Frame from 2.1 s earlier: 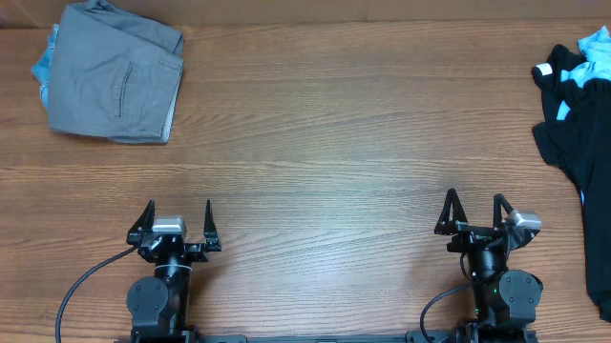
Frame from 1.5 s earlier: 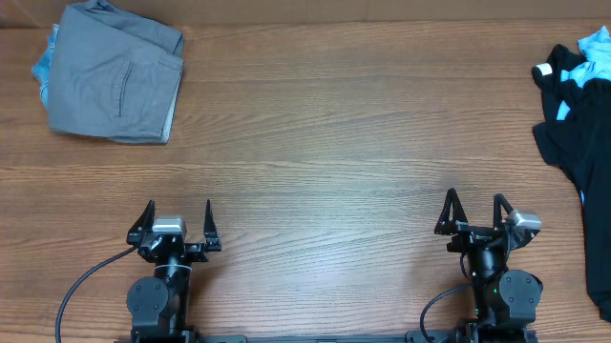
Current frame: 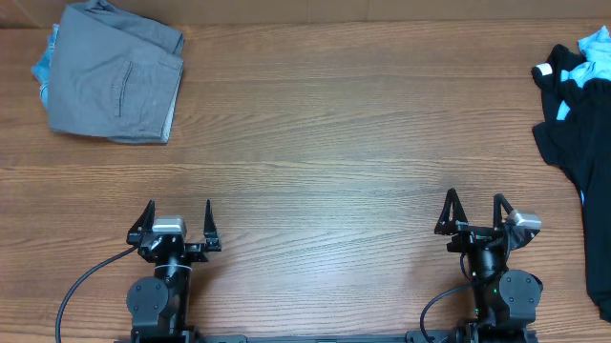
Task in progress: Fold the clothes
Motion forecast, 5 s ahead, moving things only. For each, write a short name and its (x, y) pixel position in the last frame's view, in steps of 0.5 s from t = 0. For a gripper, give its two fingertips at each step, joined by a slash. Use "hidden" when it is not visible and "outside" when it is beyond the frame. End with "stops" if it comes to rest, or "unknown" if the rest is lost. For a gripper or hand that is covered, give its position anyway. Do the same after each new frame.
robot's right gripper: (452, 192)/(497, 197) (452, 192)/(497, 197) (452, 192)/(497, 197) (452, 192)/(497, 197) (452, 192)/(497, 197) (452, 192)/(497, 197) (452, 192)/(497, 197) (452, 192)/(497, 197) (452, 192)/(497, 197) (449, 188)/(491, 189) (443, 205)/(473, 182)

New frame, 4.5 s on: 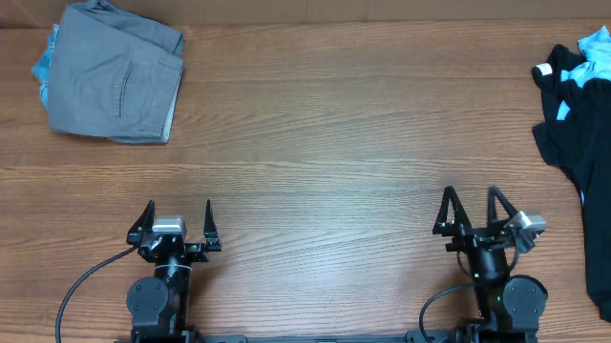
black T-shirt with white logo: (586, 152) (586, 152) (586, 152) (586, 152) (586, 152) (586, 152) (586, 152) (587, 153) (590, 154) (570, 149) (485, 144)
robot's right gripper: (449, 188)/(491, 189) (443, 205)/(473, 182) (477, 122)/(525, 119) (508, 43)/(556, 64) (556, 71)/(600, 97) (539, 112)/(578, 136) (533, 125)/(568, 149) (549, 137)/(553, 140) (571, 112)/(571, 112) (538, 75)/(538, 75) (356, 70)/(357, 70)

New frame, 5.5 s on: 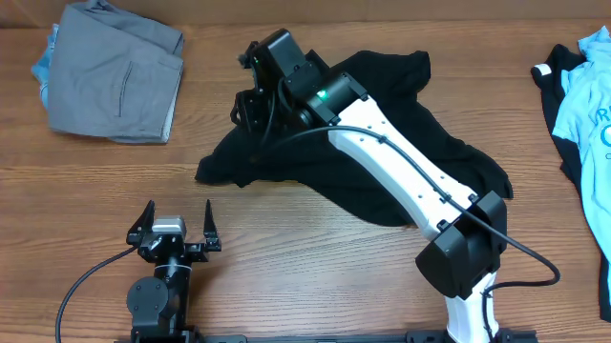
robot's left gripper: (153, 203)/(206, 200) (153, 203)/(206, 200) (153, 203)/(206, 201) (153, 203)/(206, 200) (175, 200)/(216, 197) (160, 201)/(207, 192) (167, 170)/(213, 157) (173, 175)/(214, 162) (168, 179)/(207, 163) (176, 164)/(207, 151) (185, 165)/(208, 155)
robot's right gripper: (240, 118)/(258, 115) (376, 88)/(419, 104) (451, 117)/(501, 151) (443, 179)/(489, 212) (408, 198)/(446, 227) (404, 190)/(442, 219) (404, 198)/(443, 225) (404, 200)/(443, 226) (403, 200)/(443, 226) (405, 201)/(446, 227) (404, 215)/(443, 241)

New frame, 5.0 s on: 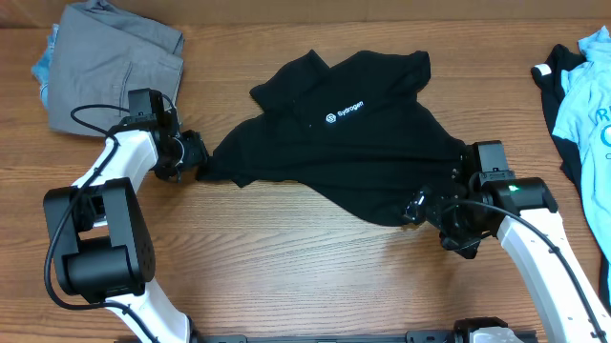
black T-shirt with white logo: (357, 142) (357, 142) (357, 142) (357, 143) (357, 145) (358, 146) (359, 148) (359, 149) (359, 149) (359, 150) (344, 167)
robot's left gripper: (185, 165)/(208, 155) (188, 164)/(205, 156) (189, 164)/(204, 156) (194, 163)/(203, 159) (204, 177)/(204, 177) (185, 167)/(185, 167) (186, 184)/(225, 169) (212, 187)/(242, 178) (218, 184)/(239, 178) (228, 189)/(229, 189) (217, 184)/(217, 184)
robot's right gripper: (404, 214)/(443, 241) (402, 202)/(430, 226) (398, 213)/(423, 234) (402, 217)/(407, 222) (417, 222)/(417, 222) (439, 221)/(439, 221) (442, 224)/(443, 224) (440, 222)/(441, 222) (440, 221)/(441, 221) (440, 222)/(440, 222) (449, 229)/(449, 229)

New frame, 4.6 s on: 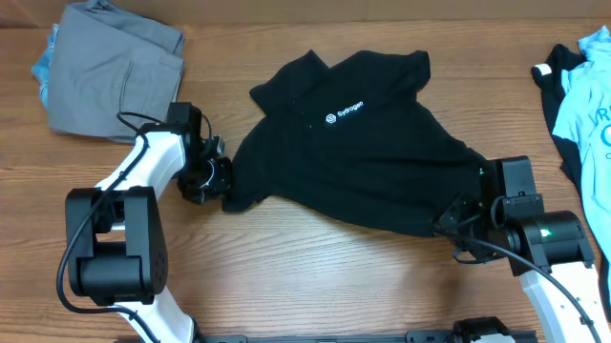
black T-shirt with white logo: (359, 151) (339, 173) (325, 189) (323, 191) (324, 184) (326, 170) (329, 155) (327, 151) (323, 152) stops
robot's left gripper: (228, 196)/(228, 196) (210, 186)/(210, 186) (180, 227)/(180, 227) (178, 226)/(178, 226) (171, 214)/(171, 214) (92, 240)/(92, 240) (117, 93)/(118, 93) (174, 65)/(219, 51) (170, 92)/(217, 77) (156, 137)/(214, 122) (238, 195)/(293, 198)
robot's right gripper: (443, 225)/(443, 225) (449, 232)/(449, 232) (454, 233)/(454, 233) (464, 235)/(465, 235) (483, 216)/(483, 216) (555, 194)/(555, 194) (547, 101)/(547, 101) (422, 42)/(460, 72) (442, 75)/(485, 104) (463, 114)/(513, 146) (468, 123)/(515, 156)

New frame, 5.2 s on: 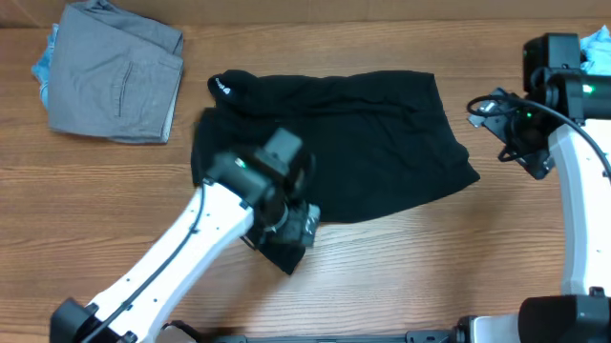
black T-shirt with white logo: (323, 152) (323, 152) (323, 152) (323, 152) (323, 152) (323, 152) (324, 155) (332, 164) (354, 181) (383, 210) (387, 231)
robot's left gripper: (259, 227)/(307, 233) (280, 258)/(318, 267) (287, 259)/(297, 262) (284, 261)/(290, 262) (284, 260)/(290, 262) (284, 261)/(290, 262) (284, 264)/(284, 264) (274, 276)/(274, 276) (276, 274)/(276, 274) (253, 216)/(254, 217) (223, 129)/(224, 129)
robot's right gripper: (481, 128)/(525, 163) (480, 136)/(520, 170) (465, 146)/(489, 167) (455, 162)/(479, 181) (463, 172)/(483, 190) (463, 176)/(478, 189) (469, 186)/(469, 186) (487, 196)/(487, 197) (508, 192)/(508, 192) (583, 175)/(583, 175) (609, 98)/(609, 98)

